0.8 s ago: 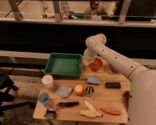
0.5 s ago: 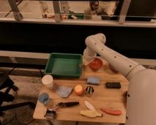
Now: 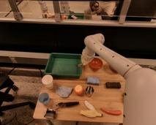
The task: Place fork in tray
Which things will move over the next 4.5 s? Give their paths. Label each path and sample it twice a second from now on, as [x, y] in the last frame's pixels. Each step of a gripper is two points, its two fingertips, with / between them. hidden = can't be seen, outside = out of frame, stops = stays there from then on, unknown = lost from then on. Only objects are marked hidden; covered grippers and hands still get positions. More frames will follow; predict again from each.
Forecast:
metal fork: [83, 64] [81, 61] [75, 60] [69, 61] [65, 61] [66, 61] [67, 61] [65, 61] [64, 60] [63, 61]
robot's right gripper: [83, 63]/[83, 63] [81, 60]/[80, 60] [76, 58]/[75, 57] [69, 60]/[69, 59] [64, 61]/[63, 60] [66, 60]/[65, 59] [67, 60]/[66, 59] [65, 60]/[65, 59] [64, 60]/[63, 59] [66, 64]/[59, 57]

